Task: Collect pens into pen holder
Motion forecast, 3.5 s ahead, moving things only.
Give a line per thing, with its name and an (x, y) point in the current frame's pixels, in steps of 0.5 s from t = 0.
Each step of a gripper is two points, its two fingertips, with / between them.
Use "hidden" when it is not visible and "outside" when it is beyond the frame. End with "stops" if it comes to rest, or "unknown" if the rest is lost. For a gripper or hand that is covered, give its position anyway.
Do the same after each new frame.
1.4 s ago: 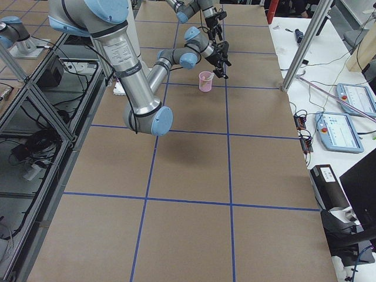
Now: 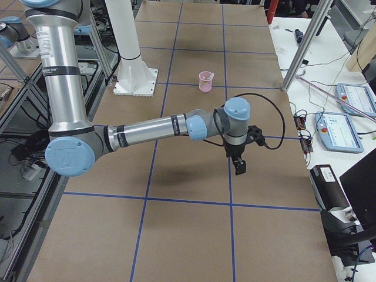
robot's left gripper: outside/(215, 1) outside outside stops
robot's right gripper: (229, 157)/(237, 174) (212, 184)/(218, 203) (211, 187)/(216, 206) (209, 189)/(215, 209) (209, 190)/(213, 210) stops

